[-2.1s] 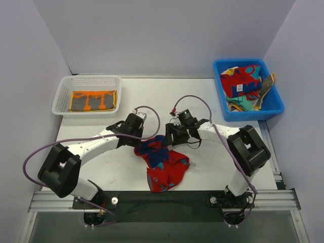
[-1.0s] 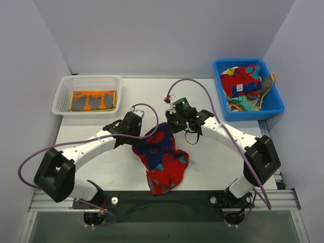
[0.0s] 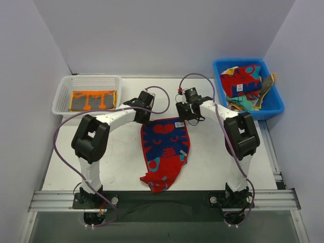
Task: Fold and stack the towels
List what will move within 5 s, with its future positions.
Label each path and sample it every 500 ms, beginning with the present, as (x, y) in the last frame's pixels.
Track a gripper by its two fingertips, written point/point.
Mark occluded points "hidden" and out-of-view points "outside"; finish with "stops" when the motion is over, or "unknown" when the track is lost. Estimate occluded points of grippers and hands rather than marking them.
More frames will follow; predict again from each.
red and blue tiger towel: (165, 150) (164, 150) (164, 150) (163, 150) (163, 150) (162, 149) (161, 135) (162, 99) (164, 113) (165, 126) (164, 134)
robot's left gripper: (144, 122)/(145, 122) (144, 123)/(145, 123) (143, 122)/(143, 122) (142, 122)/(143, 122) (142, 122)/(142, 122) (142, 119)/(142, 119) (142, 108)/(143, 108) (137, 58)/(137, 58) (136, 57)/(137, 58) (141, 77)/(141, 78) (143, 92)/(143, 92)
robot's right gripper: (181, 120)/(187, 118) (177, 117)/(182, 115) (177, 117)/(181, 115) (177, 117)/(180, 116) (176, 118)/(176, 118) (182, 118)/(182, 118) (185, 104)/(185, 104) (197, 59)/(197, 59) (210, 56)/(210, 56) (203, 73)/(203, 73) (185, 88)/(185, 88)

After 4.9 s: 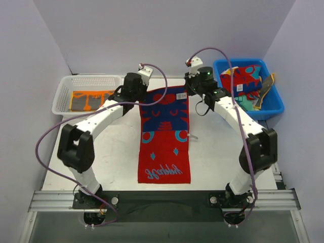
red and blue tiger towel: (165, 136) (164, 125) (164, 129) (164, 138) (164, 138) (164, 130) (164, 129) (164, 130) (164, 133) stops
robot's left gripper: (142, 91)/(142, 91) (144, 85)/(144, 85) (141, 96)/(142, 96) (142, 136)/(142, 136) (142, 145)/(143, 145) (143, 132)/(144, 132) (143, 129)/(143, 129) (142, 124)/(143, 124) (143, 144)/(143, 144) (131, 140)/(144, 140) (140, 145)/(146, 145)
robot's right gripper: (185, 85)/(185, 85) (184, 85)/(184, 85) (186, 97)/(186, 97) (185, 128)/(185, 128) (184, 141)/(184, 141) (185, 133)/(185, 133) (185, 128)/(185, 128) (187, 122)/(187, 122) (186, 140)/(186, 140) (184, 138)/(189, 137) (181, 139)/(184, 139)

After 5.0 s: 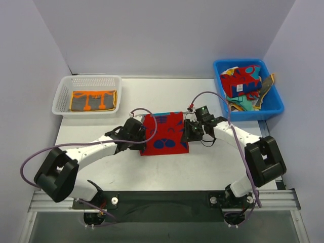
red and blue tiger towel: (164, 134) (164, 136) (165, 139) (165, 138) (165, 136) (168, 135) (168, 141) (168, 148) (166, 150) stops
robot's left gripper: (140, 146)/(146, 146) (139, 156)/(146, 155) (144, 125)/(149, 124) (145, 120)/(146, 120) (142, 120)/(142, 120) (141, 116)/(144, 114) (152, 121)/(155, 120) (147, 140)/(150, 138) (135, 129)/(147, 127) (135, 131)/(144, 132) (137, 130)/(142, 131)
robot's right gripper: (181, 140)/(184, 140) (185, 152)/(187, 152) (170, 114)/(178, 116) (163, 112)/(170, 116) (173, 109)/(179, 114) (179, 104)/(185, 108) (181, 120)/(185, 124) (184, 135)/(187, 137) (181, 129)/(186, 129) (181, 124)/(186, 122) (181, 123)/(185, 121)

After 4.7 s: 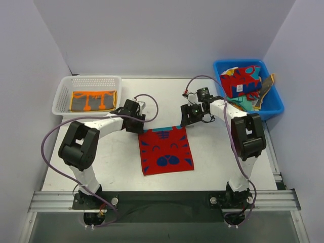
red and blue tiger towel: (166, 150) (166, 150) (166, 150) (166, 149) (166, 148) (166, 144) (166, 140) (166, 137) (166, 140) (165, 137) (165, 133)
robot's left gripper: (136, 131)/(143, 132) (138, 130)/(142, 131) (138, 130)/(143, 131) (137, 129)/(143, 131) (139, 129)/(142, 129) (141, 129)/(141, 129) (141, 116)/(141, 116) (139, 115)/(139, 115) (141, 132)/(141, 132) (139, 116)/(139, 116) (133, 108)/(145, 109)
robot's right gripper: (181, 125)/(186, 123) (180, 124)/(184, 122) (180, 126)/(184, 124) (181, 127)/(181, 127) (181, 127)/(181, 127) (182, 127)/(182, 126) (184, 115)/(184, 115) (186, 116)/(186, 115) (188, 129)/(189, 129) (184, 113)/(184, 113) (181, 108)/(189, 105)

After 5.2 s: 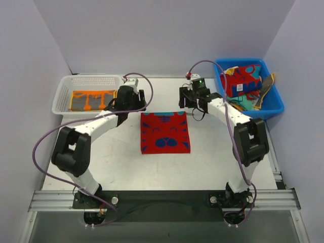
red and blue tiger towel: (165, 133) (165, 133) (165, 135) (162, 141) (161, 142) (161, 142) (159, 140) (158, 140) (165, 144) (169, 146) (169, 147)
robot's left gripper: (135, 104)/(146, 104) (151, 126)/(155, 125) (148, 130)/(150, 129) (142, 141)/(149, 138) (127, 115)/(137, 116) (128, 127)/(136, 129) (132, 126)/(134, 127) (134, 126)/(134, 126) (141, 128)/(141, 128) (145, 130)/(146, 130) (145, 130)/(146, 130)
robot's right gripper: (180, 104)/(188, 103) (172, 116)/(177, 120) (183, 120)/(186, 124) (185, 130)/(192, 134) (174, 131)/(178, 130) (171, 146)/(174, 145) (174, 155)/(177, 154) (178, 163)/(181, 162) (179, 118)/(183, 116) (186, 121)/(189, 118) (184, 124)/(186, 121)

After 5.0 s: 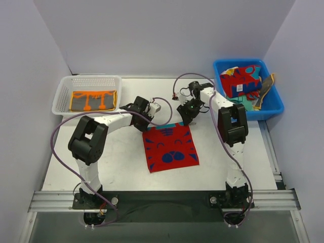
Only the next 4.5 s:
red and blue tiger towel: (169, 147) (169, 147) (169, 146) (168, 136) (169, 135) (170, 139) (170, 145) (170, 148) (168, 140) (168, 140)
robot's left gripper: (145, 130)/(146, 130) (145, 130)/(146, 130) (144, 128)/(144, 128) (143, 118)/(143, 118) (143, 116)/(144, 116) (145, 127)/(145, 128) (146, 139)/(147, 139) (146, 151)/(147, 151) (145, 138)/(145, 138) (143, 132)/(144, 132)
robot's right gripper: (184, 124)/(186, 121) (182, 124)/(184, 122) (184, 123)/(184, 123) (184, 113)/(184, 113) (188, 115)/(188, 114) (190, 118)/(190, 118) (192, 130)/(192, 130) (191, 144)/(191, 144) (189, 139)/(189, 139) (189, 134)/(190, 134)

